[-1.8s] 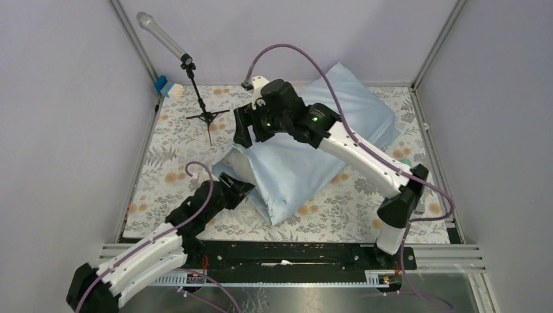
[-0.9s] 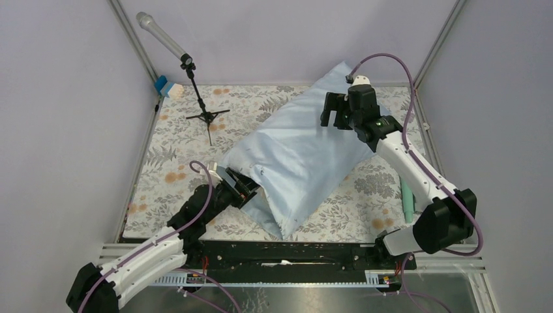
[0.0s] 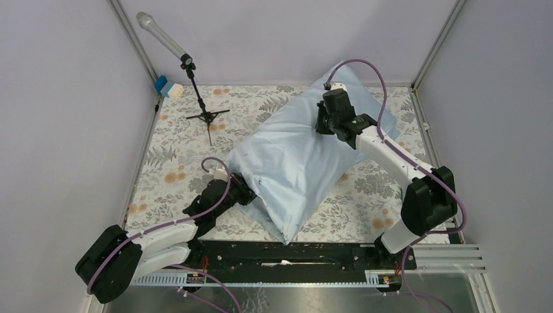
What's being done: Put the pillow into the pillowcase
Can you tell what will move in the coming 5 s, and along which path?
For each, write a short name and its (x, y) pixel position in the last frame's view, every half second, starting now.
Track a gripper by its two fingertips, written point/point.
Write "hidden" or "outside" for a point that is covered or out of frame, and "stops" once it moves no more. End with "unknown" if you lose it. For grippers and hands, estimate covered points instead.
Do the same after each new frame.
light blue pillowcase: (308, 150) (308, 147) (289, 144) (282, 143) (282, 143) (281, 143) (281, 143) (278, 142) stops
robot's left gripper: (266, 185)/(266, 184) (265, 186)/(266, 186) (263, 183)/(264, 182) (261, 183)/(261, 183) (260, 184)/(260, 183) (260, 184)/(261, 183) (259, 185)/(260, 184) (261, 185)/(262, 184) (264, 180)/(265, 179) (254, 179)/(254, 178) (246, 181)/(247, 181)
robot's right gripper: (317, 126)/(318, 126) (305, 114)/(305, 114) (289, 137)/(289, 137) (289, 132)/(313, 128) (280, 125)/(296, 120) (278, 121)/(294, 112) (277, 116)/(277, 116) (250, 131)/(250, 131) (254, 121)/(254, 121) (270, 162)/(292, 150) (251, 182)/(270, 164)

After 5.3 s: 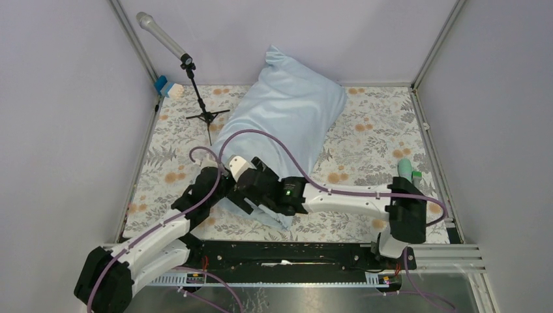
light blue pillowcase: (277, 138) (289, 130) (287, 130) (284, 132) (283, 135) (282, 136) (281, 137) (281, 138) (279, 135) (277, 131) (281, 117)
cream white pillow: hidden hidden (289, 129) (286, 132) (284, 134) (283, 135) hidden hidden hidden hidden (283, 115)
robot's left gripper: (249, 179)/(250, 179) (275, 166)/(275, 165) (265, 174)/(271, 171) (248, 176)/(257, 171) (244, 170)/(251, 163) (249, 184)/(253, 176) (227, 185)/(236, 177) (204, 181)/(221, 166) (196, 147)/(216, 130) (196, 139)/(216, 124) (196, 128)/(215, 114)
robot's right gripper: (244, 197)/(260, 175) (270, 168)/(270, 168) (276, 144)/(276, 144) (268, 147)/(268, 147) (257, 164)/(257, 164) (255, 165)/(255, 165) (256, 172)/(256, 172) (247, 194)/(262, 169) (252, 196)/(261, 174) (261, 164)/(261, 164) (307, 92)/(308, 92)

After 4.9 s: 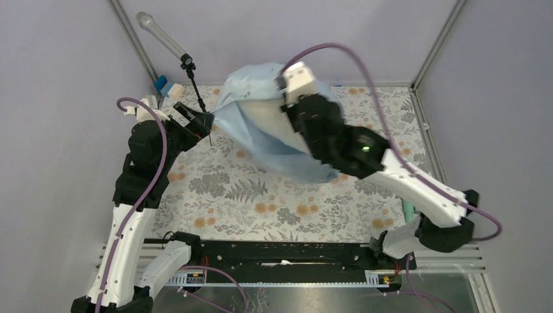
light blue pillowcase: (278, 121) (278, 105) (281, 104) (332, 116) (323, 134) (328, 146) (315, 156) (289, 168) (250, 177) (207, 179) (207, 181)
cream white pillow: (280, 118) (282, 101) (284, 98) (336, 113) (326, 132) (332, 143) (321, 152) (296, 164) (262, 175) hidden (206, 181)
robot's left gripper: (192, 129)/(211, 114) (227, 154)/(240, 142) (221, 145)/(236, 131) (222, 124)/(240, 114) (238, 114)/(260, 106) (281, 94)/(301, 94) (283, 143)/(299, 143) (248, 159)/(265, 156) (218, 157)/(229, 151) (207, 159)/(222, 149) (263, 147)/(289, 149)
robot's right gripper: (294, 100)/(295, 100) (302, 73)/(303, 73) (280, 53)/(280, 53) (386, 100)/(386, 100) (379, 145)/(379, 146) (390, 158)/(390, 158) (390, 141)/(390, 141) (353, 149)/(353, 149) (312, 167)/(313, 167) (279, 172)/(281, 172) (308, 157)/(327, 162)

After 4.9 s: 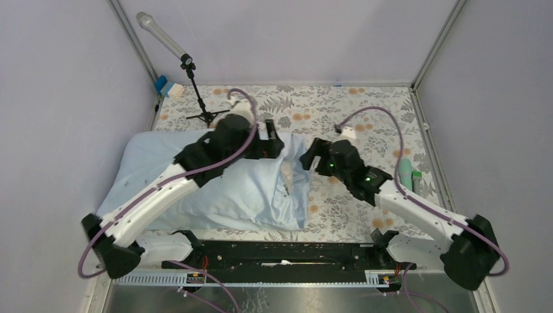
light blue pillowcase: (207, 182) (204, 181) (201, 180) (198, 180) (195, 184) (194, 185) (194, 185) (197, 187) (200, 188) stops
cream white pillow: (206, 181) (203, 180) (199, 180) (195, 180) (192, 184) (192, 184) (192, 184) (194, 186) (196, 186) hidden hidden
robot's left gripper: (258, 144)/(283, 144) (273, 162)/(297, 171) (269, 168)/(270, 168) (259, 163)/(260, 163) (256, 174)/(257, 174) (255, 176)/(256, 176) (254, 177)/(255, 177) (258, 179)/(259, 178) (264, 178)/(278, 177) (274, 161)/(294, 162) (273, 157)/(273, 157)
robot's right gripper: (301, 158)/(321, 162) (321, 171)/(340, 177) (321, 173)/(339, 177) (291, 174)/(298, 174) (276, 180)/(288, 179) (273, 184)/(282, 183) (271, 182)/(273, 182) (298, 160)/(298, 160) (304, 161)/(304, 161) stops

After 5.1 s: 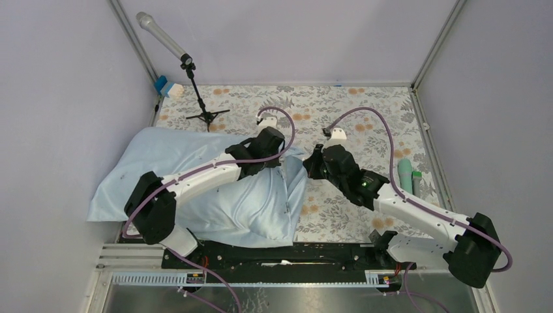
light blue pillowcase: (203, 187) (203, 186) (211, 181) (220, 178) (221, 180) (222, 181) (216, 182) (221, 173) stops
robot's left gripper: (274, 157)/(274, 157) (284, 168)/(284, 168) (300, 159)/(300, 159) (286, 150)/(290, 149) (291, 175)/(307, 178) (296, 172)/(296, 172) (254, 183)/(254, 183) (266, 166)/(266, 166) stops
robot's right gripper: (305, 162)/(305, 162) (304, 140)/(304, 140) (296, 157)/(296, 157) (305, 163)/(305, 163) (312, 162)/(312, 162) (316, 168)/(316, 168) (303, 165)/(303, 165) (298, 167)/(307, 167) (312, 175)/(330, 175) (295, 182)/(309, 178) (293, 183)/(293, 183)

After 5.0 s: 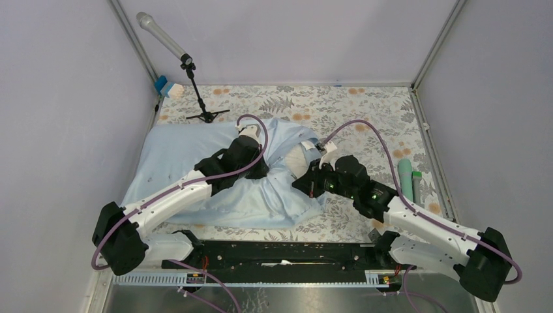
robot's left gripper: (268, 169)/(268, 169) (267, 170)/(267, 170) (266, 169)/(266, 169) (266, 169)/(266, 169) (267, 170)/(267, 170) (288, 167)/(291, 168) (304, 178)/(309, 179) (314, 181)/(324, 185) (296, 183)/(312, 191) (293, 185)/(293, 185) (295, 185)/(295, 185)
robot's right gripper: (293, 184)/(293, 184) (289, 183)/(297, 178) (289, 183)/(299, 176) (291, 185)/(292, 185) (287, 204)/(287, 204) (289, 202)/(289, 202) (298, 199)/(301, 197) (331, 191)/(338, 192) (336, 193)/(346, 195) (312, 183)/(329, 187) (307, 180)/(325, 183)

